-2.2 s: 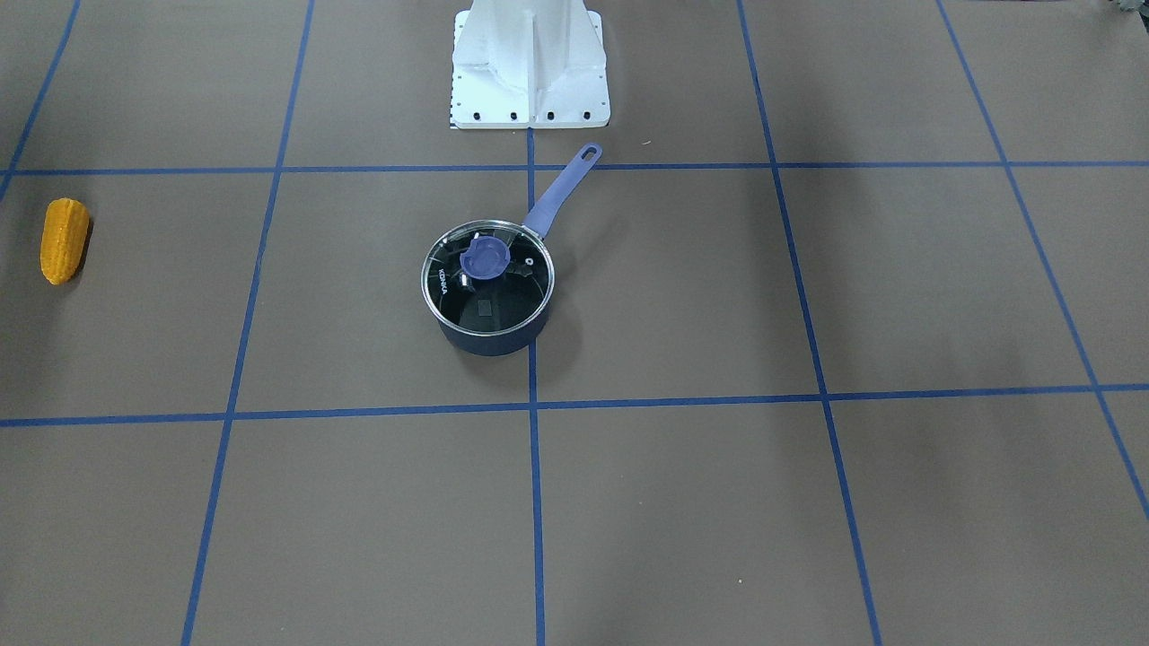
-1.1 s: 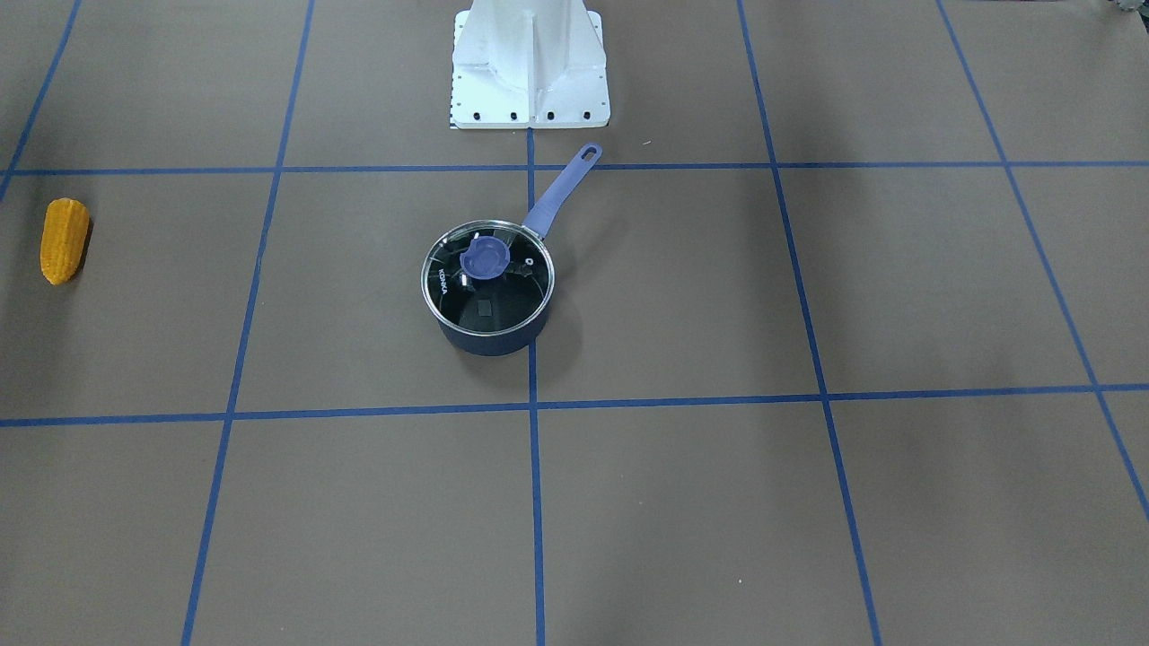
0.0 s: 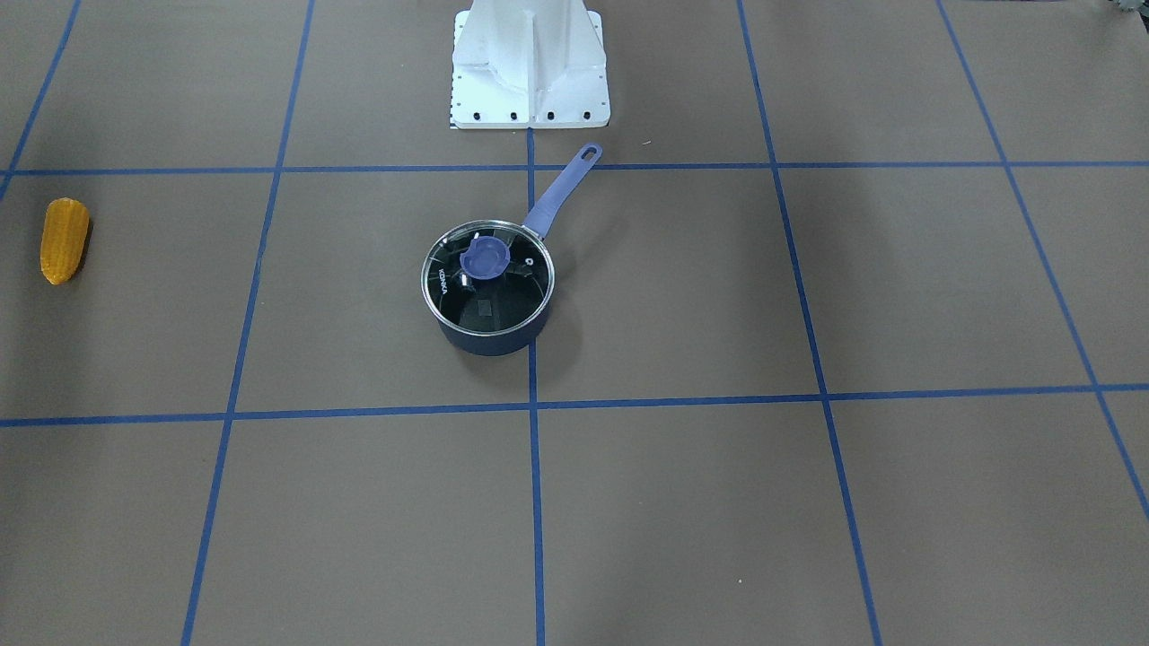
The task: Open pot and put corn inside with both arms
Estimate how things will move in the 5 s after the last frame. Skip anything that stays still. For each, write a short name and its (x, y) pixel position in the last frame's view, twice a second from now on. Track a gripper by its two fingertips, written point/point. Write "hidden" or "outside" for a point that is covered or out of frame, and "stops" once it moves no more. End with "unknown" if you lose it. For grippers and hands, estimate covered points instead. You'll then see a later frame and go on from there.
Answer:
robot's left gripper: outside (1133, 321)/(1051, 280) (933, 341)/(860, 308) (750, 314)/(677, 298) (575, 238)/(503, 242) (507, 244)/(438, 255) (512, 249)/(444, 260) (518, 253)/(451, 262) (514, 254)/(451, 261) (516, 258)/(456, 264) (509, 260)/(463, 264)

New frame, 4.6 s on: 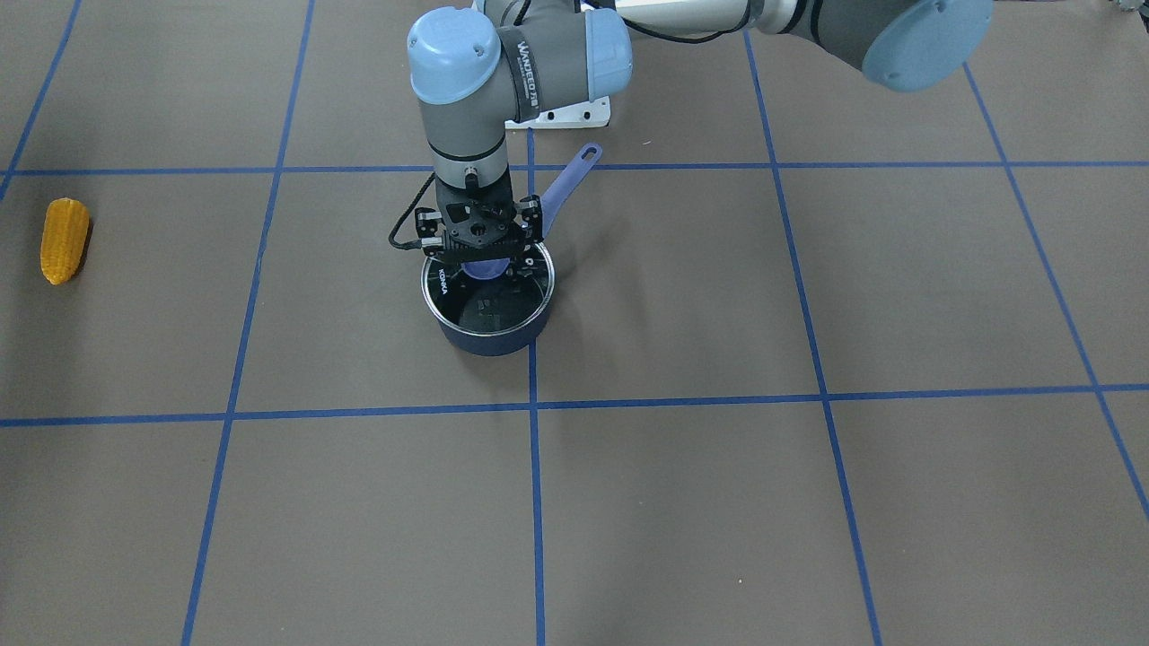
glass lid with blue knob: (488, 276) (484, 275) (547, 271) (645, 266) (740, 267) (817, 283) (841, 280) (851, 282) stops
robot's left gripper: (516, 258)/(457, 264) (508, 260)/(462, 263) (513, 248)/(465, 249) (629, 237)/(581, 231) (768, 256)/(719, 246) (841, 275)/(795, 260) (872, 271)/(831, 253) (879, 280)/(840, 262) (894, 283)/(837, 257) (1014, 286)/(946, 260) outside

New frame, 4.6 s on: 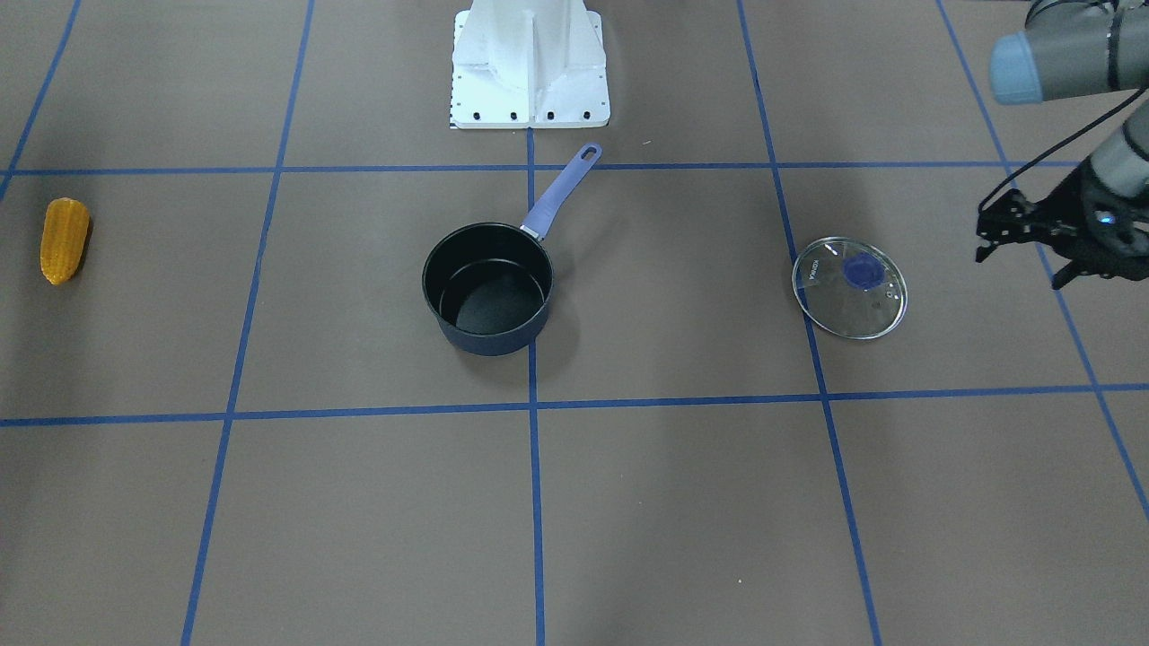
yellow corn cob: (65, 240) (65, 240) (65, 240) (65, 240) (65, 240) (146, 278) (231, 316) (317, 339) (406, 318) (496, 298) (505, 293)
robot's left gripper: (1048, 285)/(978, 259) outside outside outside outside outside outside outside outside outside outside
robot's right gripper: outside outside (17, 244)/outside (90, 238)/(25, 242) (91, 241)/(32, 246) (104, 243)/(80, 247) (178, 303)/(153, 307) (368, 327)/(340, 324) (501, 287)/(474, 281) (516, 293)/(454, 279) (326, 337)/(241, 328)

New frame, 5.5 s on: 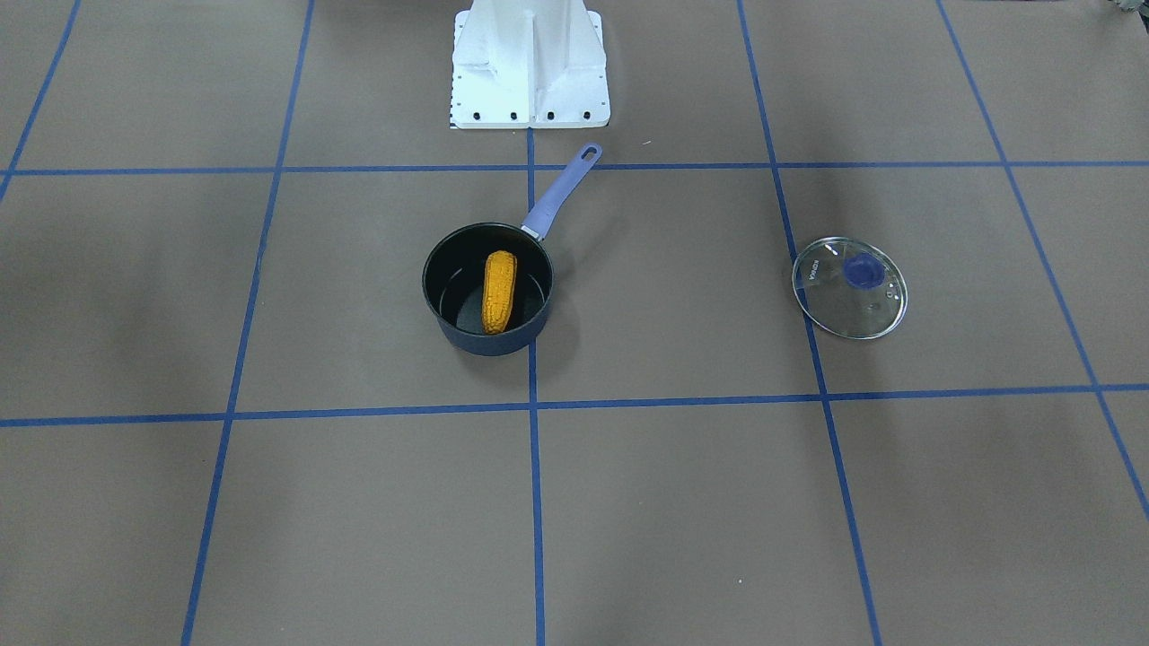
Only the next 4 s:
robot's right gripper: (11, 359)/outside outside outside outside outside stops

